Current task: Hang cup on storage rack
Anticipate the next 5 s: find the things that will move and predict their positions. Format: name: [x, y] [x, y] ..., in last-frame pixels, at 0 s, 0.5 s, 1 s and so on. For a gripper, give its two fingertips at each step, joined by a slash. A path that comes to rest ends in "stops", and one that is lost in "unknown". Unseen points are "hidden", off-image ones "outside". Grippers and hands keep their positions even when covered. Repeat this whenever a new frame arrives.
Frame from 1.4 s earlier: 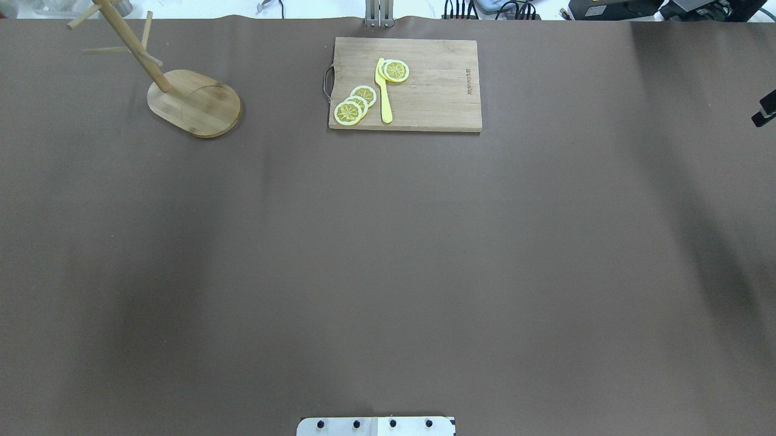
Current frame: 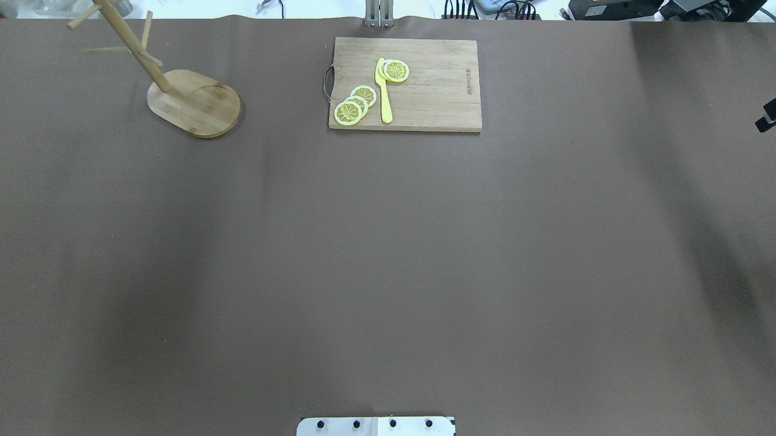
robot's right gripper: [765, 129]/outside [773, 142]/outside outside outside outside outside stops

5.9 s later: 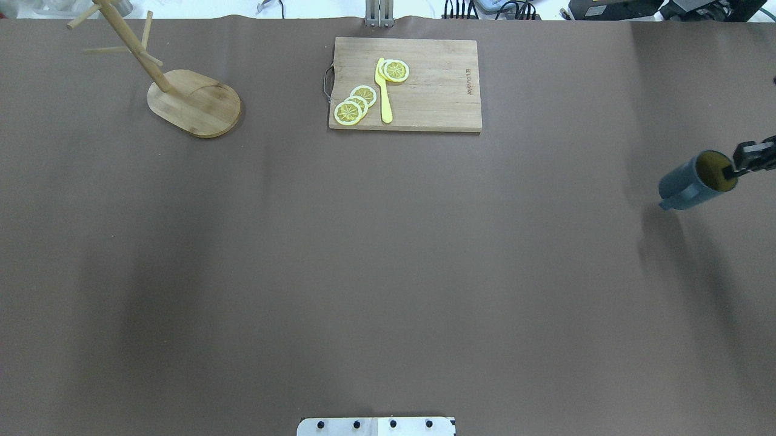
blue cup with yellow interior: [697, 180] [577, 173] [430, 202] [400, 231] [385, 250] stops
robot's left gripper: outside outside outside [9, 130]/[42, 145] [103, 160]/[126, 180] [204, 187]/[225, 208] [268, 188]/[298, 215] [292, 198]/[324, 227] [300, 238]/[327, 274] [309, 263]/[324, 303] [321, 259]/[337, 298]
robot's right gripper: [728, 174]/[730, 174] [560, 166]/[562, 166] [462, 193]/[464, 193] [431, 219]/[433, 219] [417, 238]/[419, 238] [405, 234]/[425, 236] [419, 185]/[465, 193] [465, 152]/[512, 158] [506, 124]/[553, 131] [519, 119]/[567, 128] [535, 123]/[583, 132]

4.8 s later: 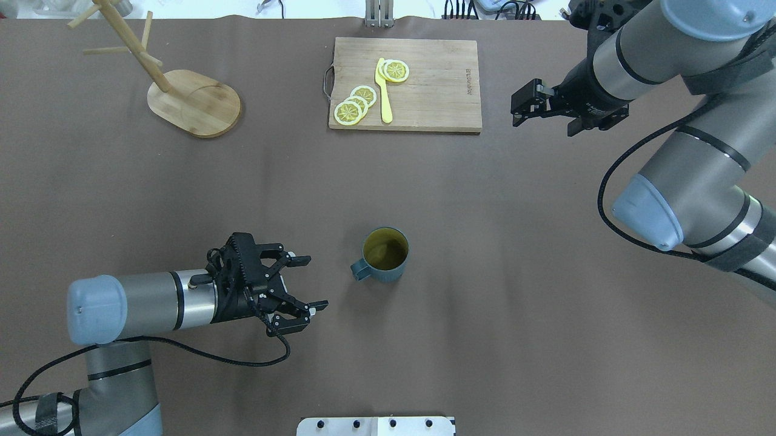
blue cup with yellow interior: [384, 256] [384, 256] [384, 256] [384, 256] [384, 256] [384, 255] [383, 252] [374, 232] [346, 183] [310, 134] [261, 72]
robot's left gripper: [316, 261]/[331, 301] [329, 258]/[347, 296] [339, 256]/[358, 293] [345, 263]/[364, 299] [349, 265]/[366, 298] [351, 262]/[368, 293] [359, 267]/[367, 280] [359, 255]/[364, 263] [328, 207]/[333, 211] [282, 142]/[287, 140] [250, 94]/[252, 86]
robot's right gripper: [525, 123]/[574, 131] [556, 124]/[605, 131] [586, 128]/[634, 134] [602, 133]/[651, 138] [605, 133]/[654, 138] [606, 133]/[655, 138] [606, 134]/[655, 138] [607, 133]/[656, 138] [615, 140]/[664, 145] [618, 143]/[667, 148] [643, 154]/[692, 152]

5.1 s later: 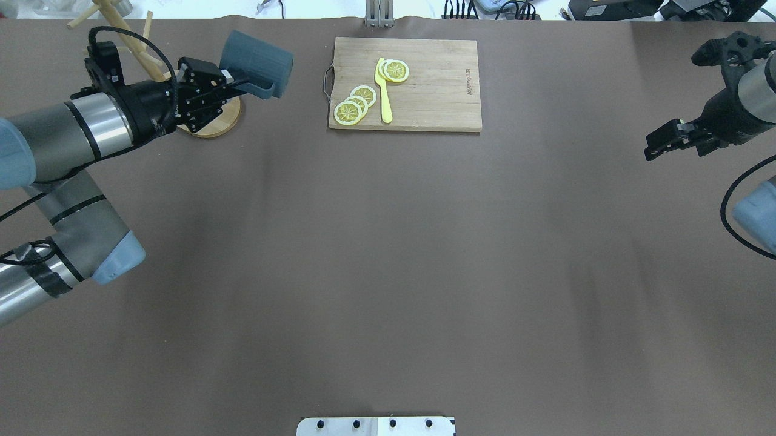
blue cup with yellow interior: [256, 64] [218, 10] hidden hidden hidden hidden hidden [143, 0] [147, 3] stops
robot's left gripper: [246, 86]/[247, 78] [205, 20]/[202, 8] outside outside outside outside outside outside [142, 9]/outside [129, 8]/outside [78, 39]/outside
robot's right gripper: [648, 155]/[697, 151] [666, 156]/[714, 150] [666, 155]/[715, 149] [664, 155]/[713, 148] [663, 153]/[711, 146] [659, 150]/[707, 143] [653, 149]/[702, 142] [652, 149]/[701, 142] [652, 150]/[700, 142] [668, 141]/[718, 134] [694, 137]/[745, 131]

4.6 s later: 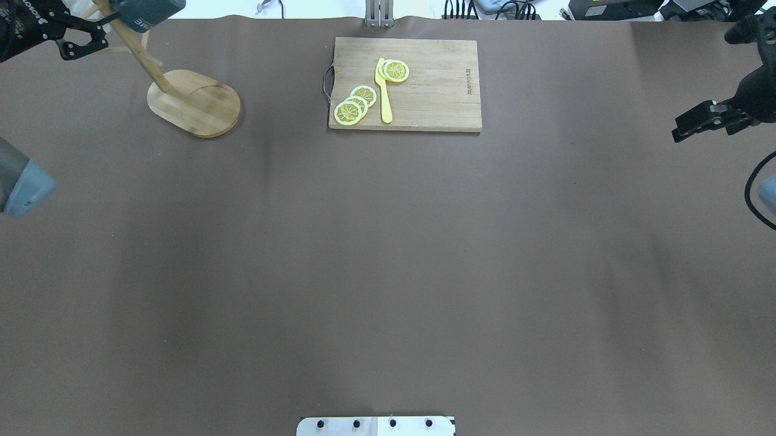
robot's left gripper: [117, 14]/outside [55, 46]/outside outside outside outside outside outside outside outside outside outside
robot's right gripper: [678, 137]/[728, 131] [702, 136]/[754, 130] [752, 124]/outside outside outside outside outside outside stops

